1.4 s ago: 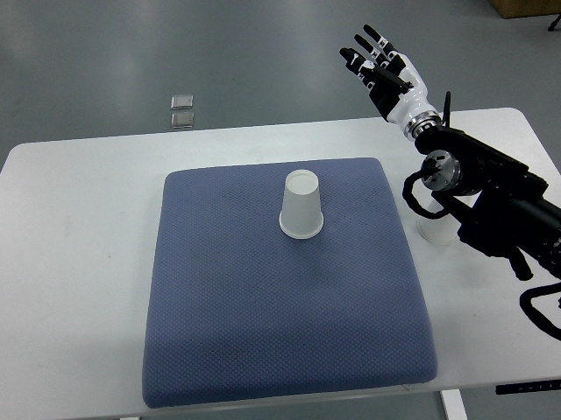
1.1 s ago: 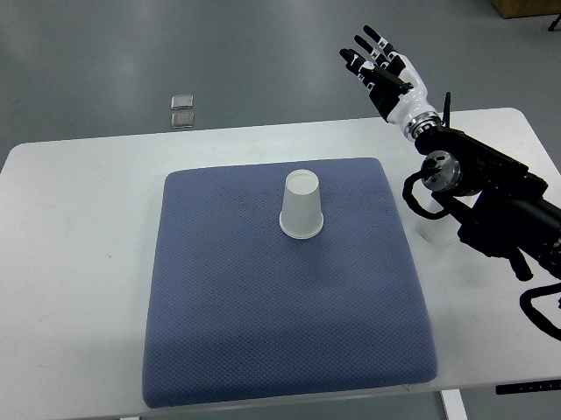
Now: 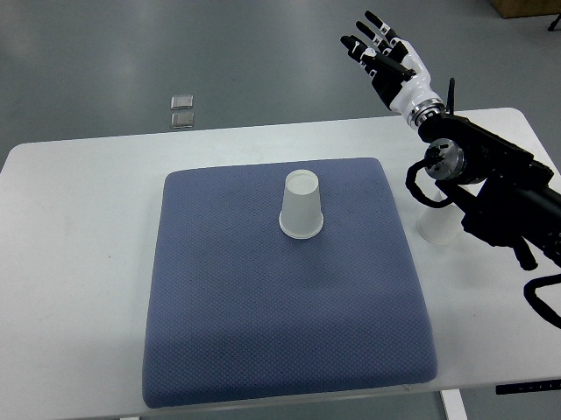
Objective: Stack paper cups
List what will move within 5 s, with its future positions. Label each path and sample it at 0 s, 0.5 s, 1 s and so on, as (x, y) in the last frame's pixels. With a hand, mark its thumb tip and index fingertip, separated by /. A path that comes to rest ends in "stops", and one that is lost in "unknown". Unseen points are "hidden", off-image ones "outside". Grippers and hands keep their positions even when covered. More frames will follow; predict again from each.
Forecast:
white paper cup: (444, 214) (444, 214) (444, 214) (444, 214) (444, 214) (444, 214) (444, 214) (444, 214) (444, 214) (441, 211) (439, 187)
black and white robot hand: (350, 51)/(366, 12) (370, 72)/(374, 27) (391, 93)/(382, 41) (411, 115)/(390, 55) (451, 159)/(414, 113) (474, 192)/(427, 155) (472, 208)/(426, 171) (470, 225)/(425, 188) (459, 225)/(426, 202) (453, 220)/(423, 200) (451, 196)/(422, 176)

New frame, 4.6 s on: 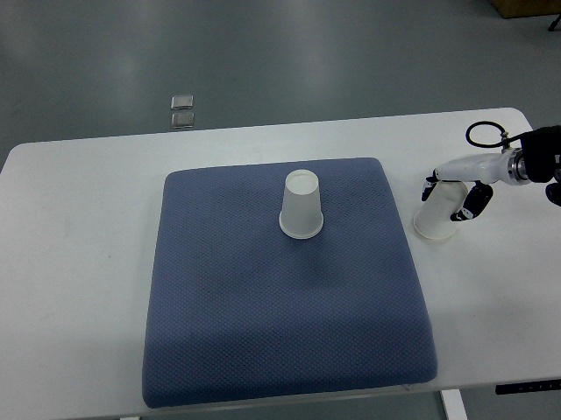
white paper cup: (440, 210) (439, 181) (420, 143) (358, 138) (330, 145) (311, 155) (304, 161) (307, 165) (301, 198) stops
black and white robot hand: (451, 219)/(422, 199) (451, 190)/(422, 171) (433, 152)/(402, 133) (373, 144)/(336, 132) (345, 150)/(307, 140) (326, 160)/(287, 150) (317, 167)/(280, 157) (320, 171)/(284, 161) (322, 191)/(266, 169) (313, 175)/(255, 147) (325, 103)/(293, 47)

